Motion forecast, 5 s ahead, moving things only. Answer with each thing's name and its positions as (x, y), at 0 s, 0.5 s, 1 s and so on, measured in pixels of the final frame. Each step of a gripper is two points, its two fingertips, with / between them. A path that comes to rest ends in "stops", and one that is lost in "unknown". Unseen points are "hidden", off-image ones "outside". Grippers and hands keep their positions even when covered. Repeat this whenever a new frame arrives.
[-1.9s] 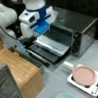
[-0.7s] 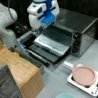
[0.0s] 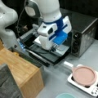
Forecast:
gripper: (55, 50)/(64, 42) (65, 66)/(75, 56) (70, 85)/(80, 72) outside/(77, 96) outside outside/(76, 94) outside/(72, 95) outside/(72, 96) outside/(72, 94) outside/(69, 96) outside

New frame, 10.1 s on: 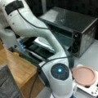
gripper: outside outside outside outside outside outside outside/(69, 94) outside/(73, 93) outside/(73, 91) outside/(71, 90) outside/(68, 96)

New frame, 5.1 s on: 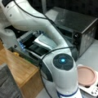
gripper: outside outside outside outside outside/(64, 95) outside/(65, 96) outside/(65, 96) outside stops

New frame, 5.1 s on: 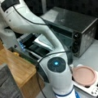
gripper: outside outside outside outside outside outside outside/(71, 96) (78, 92)/(80, 86) (84, 82)/(87, 76) (87, 71)/(90, 67) (87, 71)/(90, 67)

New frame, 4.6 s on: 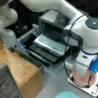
gripper: (87, 70)/(90, 66) (87, 71)/(90, 67) (85, 75)/(88, 71) (84, 76)/(87, 72) (83, 77)/(88, 70) (82, 78)/(89, 69) (82, 77)/(89, 67) (76, 83)/(82, 72) outside/(69, 85) outside/(60, 96) outside

